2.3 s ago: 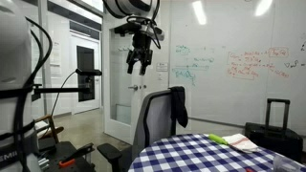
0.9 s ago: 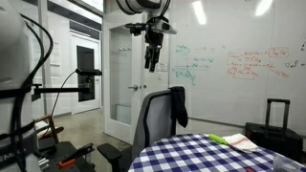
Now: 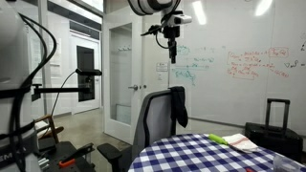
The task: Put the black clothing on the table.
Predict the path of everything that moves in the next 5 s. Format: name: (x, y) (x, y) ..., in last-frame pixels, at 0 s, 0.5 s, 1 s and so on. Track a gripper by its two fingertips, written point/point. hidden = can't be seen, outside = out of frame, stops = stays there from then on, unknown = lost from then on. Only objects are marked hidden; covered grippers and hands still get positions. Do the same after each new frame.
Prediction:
black clothing: (178, 105) (178, 105) (178, 105) (178, 105) (178, 105) (178, 105) (178, 105) (178, 105) (180, 103) (181, 93) (188, 77)
gripper: (174, 64)/(172, 59) (170, 64)/(173, 57) (172, 72)/(179, 64) (172, 79)/(178, 70) (181, 87)/(186, 79) (180, 91)/(186, 84) (178, 93)/(184, 87) (177, 94)/(181, 90) (180, 91)/(181, 90) (184, 79)/(184, 79) (191, 61)/(191, 61)

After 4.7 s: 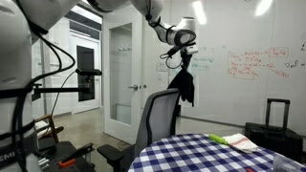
black clothing: (182, 89) (191, 71) (206, 64) (216, 76) (202, 93) (189, 111) (182, 122) (188, 127) (196, 142) (197, 162) (197, 162)
gripper: (185, 73)/(186, 73) (195, 54)/(195, 54) (213, 33)/(214, 33) (207, 43)/(207, 43) (192, 69)/(193, 69) (185, 91)/(186, 91) (188, 98)/(189, 98) (194, 104)/(195, 103) (205, 114)/(206, 113) (211, 110)/(225, 104) (197, 90)/(217, 79)

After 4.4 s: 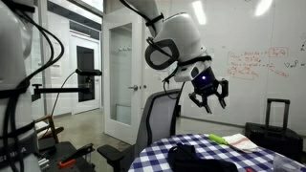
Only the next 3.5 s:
gripper: (211, 112)/(222, 108) (201, 94)/(222, 83) (184, 88)/(202, 78) (170, 87)/(184, 79) (156, 80)/(163, 75) (168, 78)/(168, 77) (176, 72)/(168, 70) (177, 70)/(165, 67)

